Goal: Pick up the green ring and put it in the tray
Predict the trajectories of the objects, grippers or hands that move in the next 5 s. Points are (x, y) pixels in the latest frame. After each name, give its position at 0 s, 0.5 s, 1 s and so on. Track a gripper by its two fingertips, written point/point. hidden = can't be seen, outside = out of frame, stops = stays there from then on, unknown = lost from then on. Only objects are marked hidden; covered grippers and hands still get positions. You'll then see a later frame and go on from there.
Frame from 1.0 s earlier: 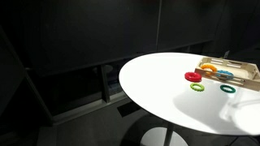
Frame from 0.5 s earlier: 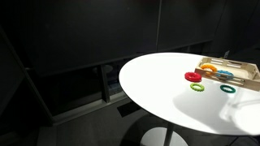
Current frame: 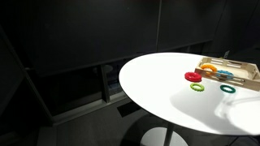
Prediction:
gripper: outside outside outside/(257, 36) (255, 49)/(244, 53) (254, 53)/(243, 56) (252, 57)/(240, 60) (245, 68)/(234, 72) (242, 78)/(231, 83) (241, 84)/(230, 89) (239, 85)/(228, 90) (237, 86)/(227, 91)

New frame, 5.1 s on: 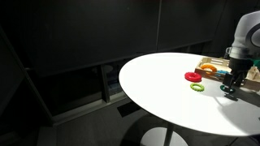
dark green ring: (228, 89) (228, 89) (228, 89) (227, 89) (226, 84) (227, 68) (230, 61) (228, 66) (224, 73) stops
gripper: (237, 87)/(227, 92) (233, 85)/(223, 90) (231, 85)/(221, 90) (228, 87)/(221, 91) (228, 83)/(220, 86) (229, 67)/(221, 70) (234, 59)/(224, 61) (239, 60)/(225, 61) (246, 59)/(232, 61) outside/(252, 56) outside/(258, 52)

